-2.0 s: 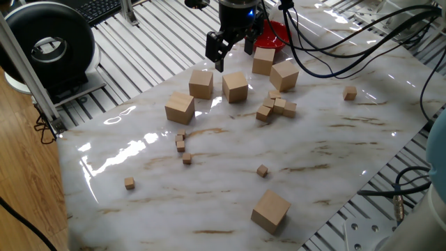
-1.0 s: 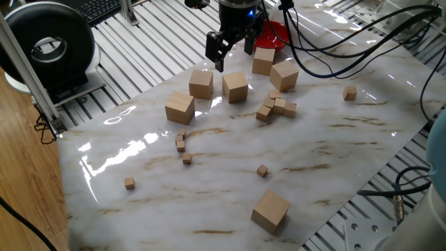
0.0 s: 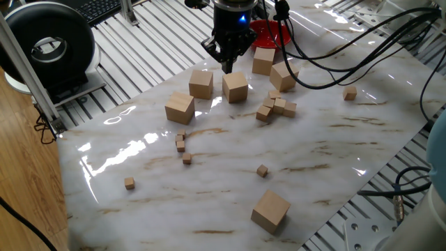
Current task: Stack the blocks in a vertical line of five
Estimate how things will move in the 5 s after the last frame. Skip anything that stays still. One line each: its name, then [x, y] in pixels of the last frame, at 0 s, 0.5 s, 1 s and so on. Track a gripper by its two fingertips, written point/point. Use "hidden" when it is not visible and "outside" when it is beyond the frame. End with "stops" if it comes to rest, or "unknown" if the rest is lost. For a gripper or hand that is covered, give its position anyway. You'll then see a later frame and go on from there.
gripper: [227, 72]/[227, 71] [227, 72]/[227, 72] [228, 72]/[229, 72] [241, 61]/[241, 61] [229, 64]/[229, 64] [228, 64]/[229, 64] [222, 59]/[223, 59] [206, 48]/[207, 47] [193, 52]/[194, 52] [190, 56]/[191, 55] [190, 62]/[199, 49]

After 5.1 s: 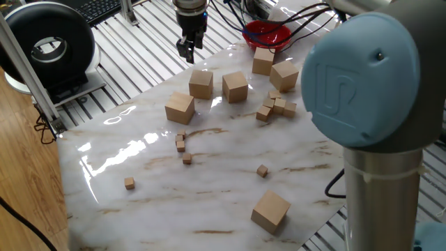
large wooden cube: [201, 84] [201, 84] [201, 84] [201, 84] [201, 84] [201, 84] [201, 84] [201, 84] [201, 84] [201, 84] [205, 65]
gripper: [190, 62]/[199, 49] [201, 66]/[210, 47] [216, 71]/[218, 51] [218, 76]/[216, 55] [206, 79]/[206, 60] [197, 83]/[199, 61] [196, 85]/[200, 63] [197, 88]/[201, 67] [199, 90]/[203, 72] [199, 85]/[201, 80] [204, 67]/[204, 67]

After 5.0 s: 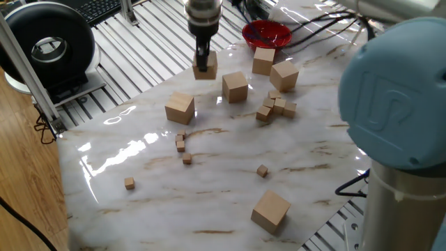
large wooden cube: [205, 65] [210, 57] [220, 54] [225, 60] [228, 66] [231, 70] [235, 71] [235, 71] [236, 72] [240, 73] [240, 72]
gripper: [204, 65]/[204, 65] [209, 55]/[209, 55] [218, 52]/[218, 52] [226, 59]/[226, 59] [228, 65]/[228, 64] [231, 69]/[231, 68] [235, 69]/[235, 68] [235, 68]/[235, 68] [236, 71]/[236, 70] stops

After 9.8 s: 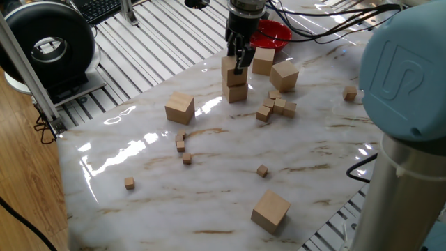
large wooden cube: [234, 71] [234, 71] [235, 72] [236, 72] [236, 72] [236, 73] [237, 72] [240, 70] [241, 68] [242, 67] [247, 71]
gripper: [234, 70]/[233, 68] [234, 70]/[233, 67] [235, 72]/[233, 67] [237, 72]/[234, 66] [237, 73]/[233, 66] [238, 74]/[232, 64] [240, 74]/[232, 63] [244, 73]/[234, 60] [246, 71]/[236, 57] [248, 70]/[235, 54] [248, 69]/[235, 53]

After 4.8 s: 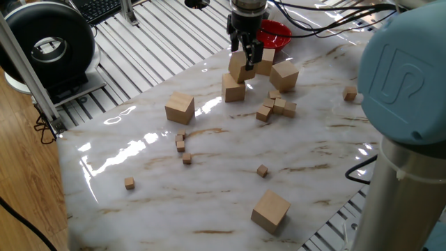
large wooden cube: [242, 67] [255, 76] [263, 82] stops
gripper: [248, 70]/[235, 53] [246, 67]/[237, 55] [248, 66]/[239, 51] [254, 62]/[244, 43] [259, 59]/[249, 40] [259, 59]/[249, 40] [239, 60]/[234, 48] [230, 31]/[230, 31] [208, 33]/[209, 32] [207, 36]/[208, 30] [218, 46]/[218, 30]

